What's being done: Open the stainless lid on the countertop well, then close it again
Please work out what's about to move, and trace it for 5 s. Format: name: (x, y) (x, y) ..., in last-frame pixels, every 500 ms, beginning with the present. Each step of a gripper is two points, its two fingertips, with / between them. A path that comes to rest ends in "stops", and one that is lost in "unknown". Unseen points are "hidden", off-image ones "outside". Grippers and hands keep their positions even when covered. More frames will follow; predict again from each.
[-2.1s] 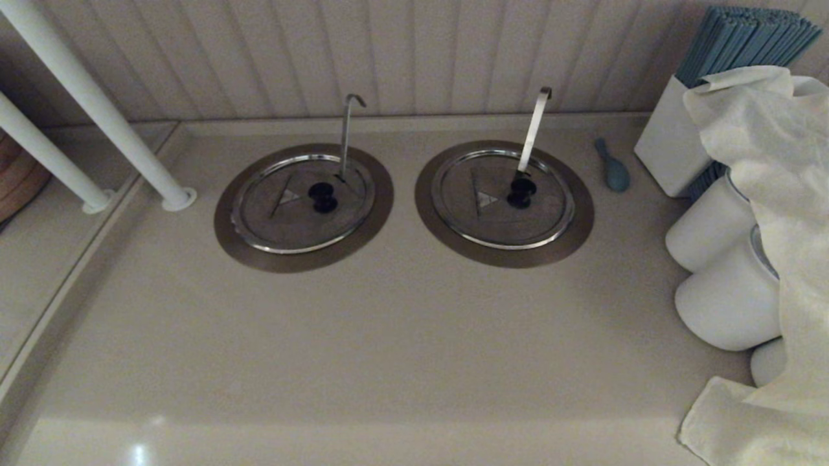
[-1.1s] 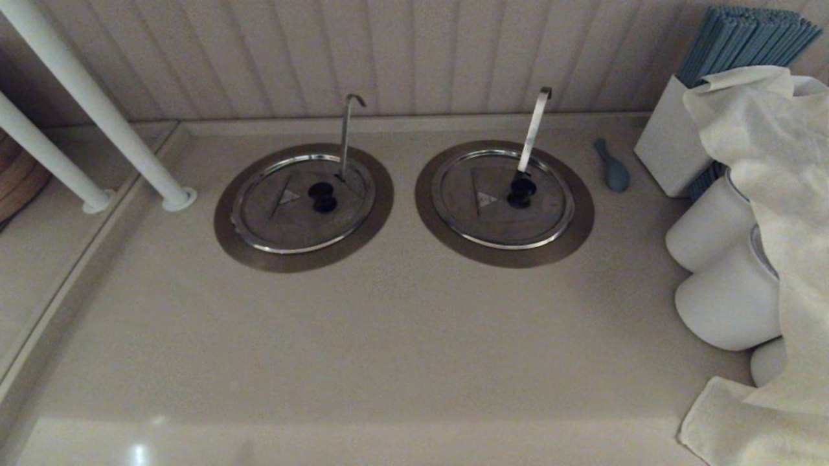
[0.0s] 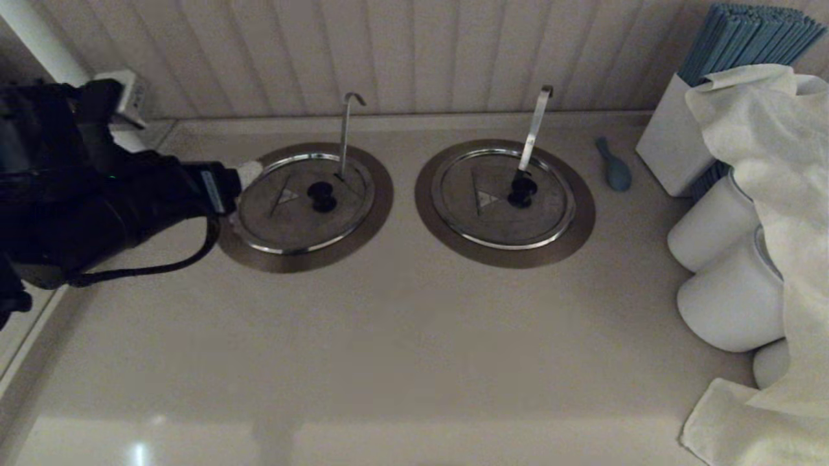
robot's left gripper: (212, 170)/(262, 170) (239, 183)/(296, 181) (266, 195)/(322, 193) (278, 184)/(333, 178) (293, 196)/(346, 191) (293, 193)/(346, 188) (290, 201)/(344, 199) (294, 206)/(347, 207) (292, 209)/(344, 211) (277, 201)/(331, 203) (272, 193)/(328, 195)

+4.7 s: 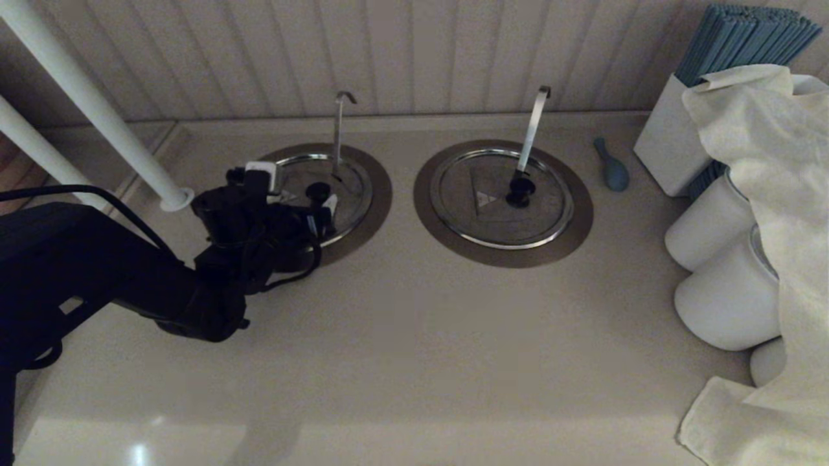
hinged stainless lid with black knob: (308, 197) (305, 194) (303, 191) (297, 188) (291, 184) (283, 182) (276, 179) (267, 175) (251, 175) (245, 183) (240, 193)
robot's left gripper: (275, 199)/(330, 201) (271, 190)/(327, 192) (266, 181)/(324, 182) (257, 174)/(316, 174) (243, 168)/(303, 167) (227, 161)/(289, 159) (210, 154)/(273, 151) (195, 150)/(259, 146) (170, 143)/(236, 138) (121, 114)/(192, 103) (162, 109)/(229, 94)

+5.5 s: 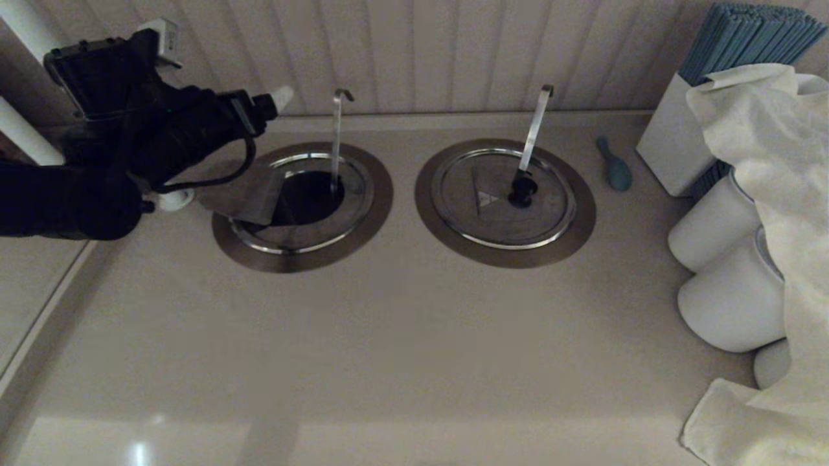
steel ladle with hooked handle: (337, 140) (337, 140) (337, 140) (337, 140) (337, 140) (337, 140) (332, 139) (326, 134) (320, 129) (306, 123) (290, 119)
robot's left gripper: (238, 101)/(294, 93) (274, 127)/(325, 122) (297, 138)/(345, 133) (313, 146)/(361, 142) (316, 151)/(362, 147) (314, 149)/(361, 145) (328, 150)/(354, 147) (340, 144)/(342, 144) (337, 137)/(340, 137) (325, 125)/(328, 125) (306, 117)/(309, 116)

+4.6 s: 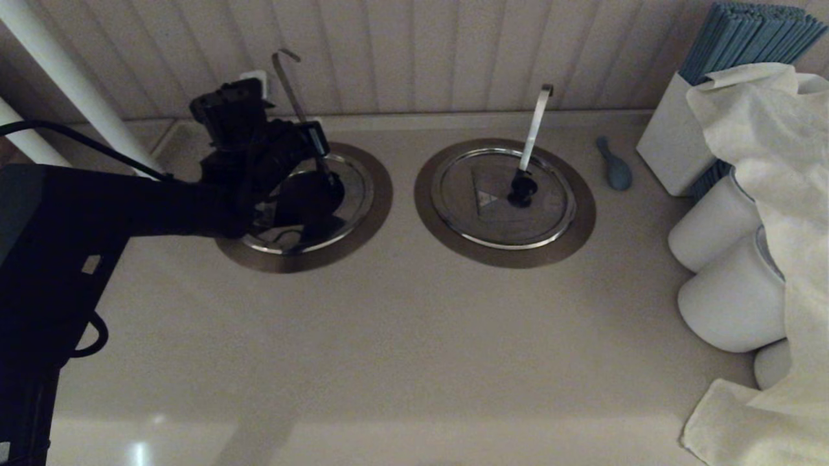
steel ladle with hooked handle: (303, 122) (287, 119) (271, 116) (259, 115) (266, 121) (272, 127) (269, 123) (266, 119) (262, 122) (281, 125) (278, 125)
robot's left gripper: (318, 122)/(321, 121) (301, 115)/(303, 115) (275, 103)/(278, 102) (276, 114)/(279, 114) (284, 132)/(287, 132) (295, 139)/(298, 139) (302, 122)/(305, 121) (286, 124)/(289, 124) (280, 130)/(283, 130) (301, 137)/(304, 137) (310, 133)/(313, 133)

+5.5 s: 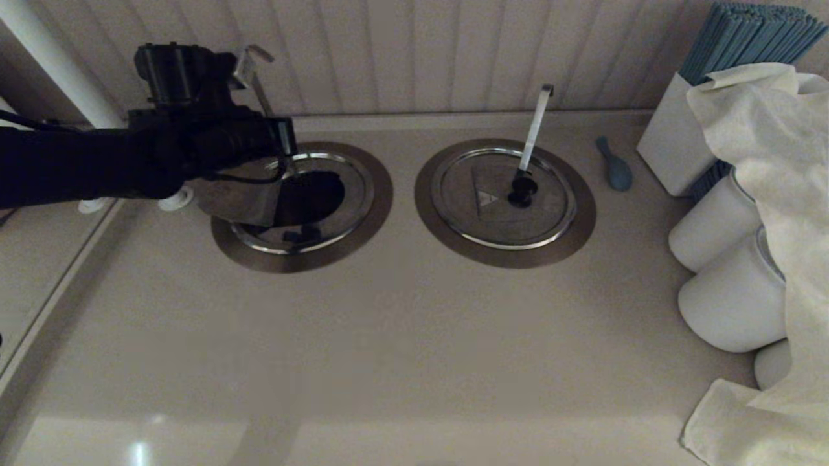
steel ladle with hooked handle: (273, 124) (261, 123) (276, 127) (294, 129) (302, 134) (304, 137) (311, 136) (310, 135) (302, 136) stops
robot's left gripper: (291, 129)/(294, 129) (281, 137)/(284, 137) (296, 142)/(299, 142) (318, 143)/(321, 143) (315, 145)/(318, 145) (322, 154)/(325, 154) (316, 156)/(338, 156) (307, 148)/(349, 147) (294, 137)/(346, 135) (260, 119)/(318, 114) (213, 104)/(276, 97)

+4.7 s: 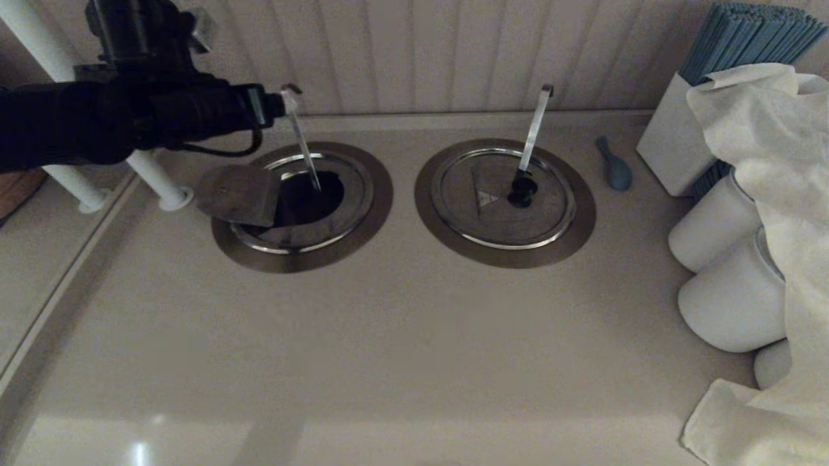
robot's left gripper: (238, 111)/(298, 105) (201, 111)/(265, 104) (158, 155)/(225, 157) (149, 162)/(217, 153) (148, 189)/(214, 167) (152, 203)/(215, 181) (172, 212)/(231, 192) (185, 210)/(240, 188) (200, 204)/(254, 181) (204, 202)/(257, 178) (204, 196)/(257, 170)

